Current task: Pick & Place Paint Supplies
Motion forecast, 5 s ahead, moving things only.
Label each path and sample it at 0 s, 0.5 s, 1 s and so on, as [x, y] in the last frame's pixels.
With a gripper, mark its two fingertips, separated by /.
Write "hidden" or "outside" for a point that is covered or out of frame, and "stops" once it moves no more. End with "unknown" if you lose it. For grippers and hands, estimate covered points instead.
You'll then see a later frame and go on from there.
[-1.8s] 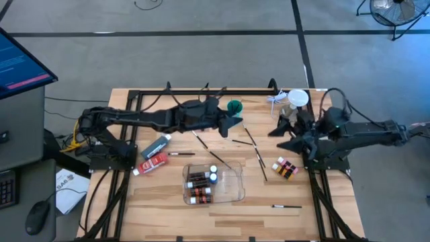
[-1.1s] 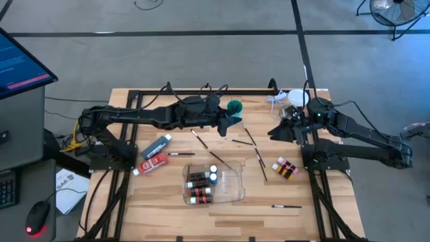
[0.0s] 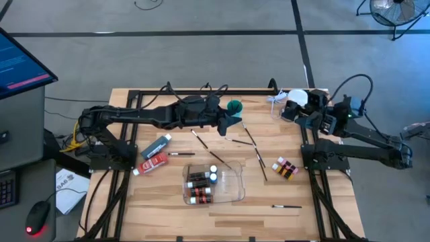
robot's left gripper: [236, 114]/[239, 118] [236, 114]/[239, 118] [236, 114]/[239, 118] [236, 114]/[239, 118] [236, 114]/[239, 118] [207, 134]/[210, 139] [196, 147]/[196, 151] [192, 144]/[192, 148] [198, 153]/[198, 157] [201, 158]/[201, 162] [203, 158]/[202, 162]
robot's right gripper: [293, 120]/[280, 114] [293, 120]/[280, 114] [293, 119]/[280, 114] [293, 119]/[280, 114] [272, 127]/[266, 126] [265, 130]/[262, 129] [264, 130]/[261, 128] [253, 134]/[253, 131] [233, 141]/[234, 139] [237, 146]/[238, 145] [236, 156]/[237, 154]

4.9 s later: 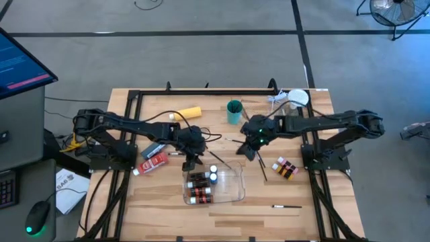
clear plastic tray with paint bottles: [214, 183] [214, 183] [213, 187] [213, 191] [213, 196] stops
robot's left gripper: [202, 158]/[202, 162] [203, 157]/[203, 161] [203, 158]/[203, 162] [203, 165]/[202, 168] [202, 169]/[202, 173] [205, 169]/[205, 173] [205, 147]/[208, 149] [189, 145]/[191, 148] [178, 144]/[180, 147] stops
robot's right gripper: [236, 154]/[237, 151] [233, 159]/[235, 157] [233, 161]/[235, 159] [234, 165]/[235, 163] [236, 173]/[237, 170] [236, 174]/[237, 172] [227, 160]/[227, 157] [212, 157]/[213, 155] [208, 155]/[209, 152] [205, 154]/[206, 151] [205, 152]/[206, 149]

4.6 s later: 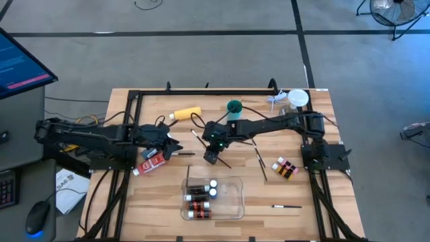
short black paintbrush: [200, 139] [200, 139] [200, 139] [200, 139] [200, 139] [198, 136] [196, 134] [191, 129] [190, 135] stops

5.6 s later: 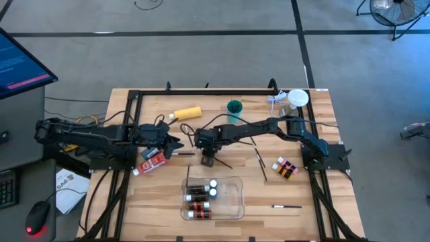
long black paintbrush: [218, 160] [219, 157] [207, 148] [209, 119] [219, 96] [235, 92] [240, 97] [236, 103] [234, 106] stops
robot's left gripper: [181, 141]/[182, 144] [181, 141]/[182, 144] [181, 141]/[183, 144] [179, 131]/[181, 133] [178, 130]/[180, 132] [179, 132]/[181, 134] [180, 136]/[181, 137] [179, 133]/[181, 135] [179, 132]/[181, 133] stops
robot's right gripper: [206, 155]/[207, 153] [206, 153]/[206, 153] [190, 143]/[190, 142] [190, 110]/[190, 110] [202, 66]/[202, 66] [230, 74]/[230, 74] [243, 80]/[243, 80] [237, 85]/[237, 85] [233, 89]/[236, 87] [234, 88]/[238, 86] [231, 94]/[234, 91]

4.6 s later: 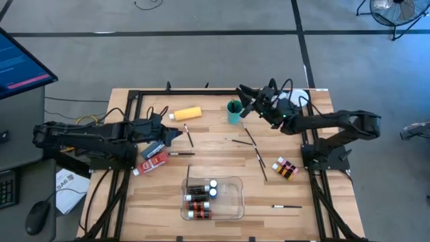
robot's left gripper: [179, 130]/[181, 131] [179, 129]/[181, 131] [181, 138]/[183, 140] [181, 138]/[183, 140] [188, 137]/[189, 138] [193, 141]/[195, 143] [193, 144]/[195, 145] [193, 146]/[195, 147] [194, 145]/[196, 146] stops
robot's right gripper: [236, 89]/[239, 86] [230, 95]/[233, 91] [231, 102]/[233, 99] [241, 116]/[243, 112] [251, 127]/[253, 123] [251, 119]/[254, 116] [239, 120]/[242, 117] [242, 129]/[244, 126] [245, 140]/[246, 137] [254, 153]/[256, 150] [259, 160]/[262, 157]

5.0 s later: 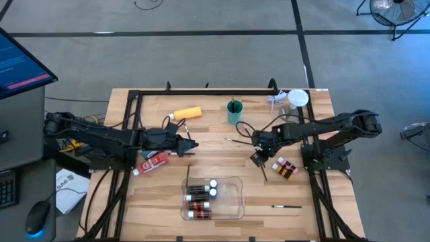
robot's left gripper: [195, 142]/[197, 144] [196, 141]/[198, 142] [197, 146]/[198, 148] [196, 155]/[197, 157] [196, 157]/[197, 159] [195, 163]/[195, 165] stops
robot's right gripper: [259, 160]/[262, 157] [262, 174]/[264, 170] [265, 187]/[266, 183] [268, 191]/[269, 186] [274, 201]/[274, 196] [271, 210]/[271, 205] [271, 214]/[271, 209] [273, 214]/[273, 210] [274, 213]/[274, 209] [272, 209]/[273, 204] [278, 210]/[279, 206]

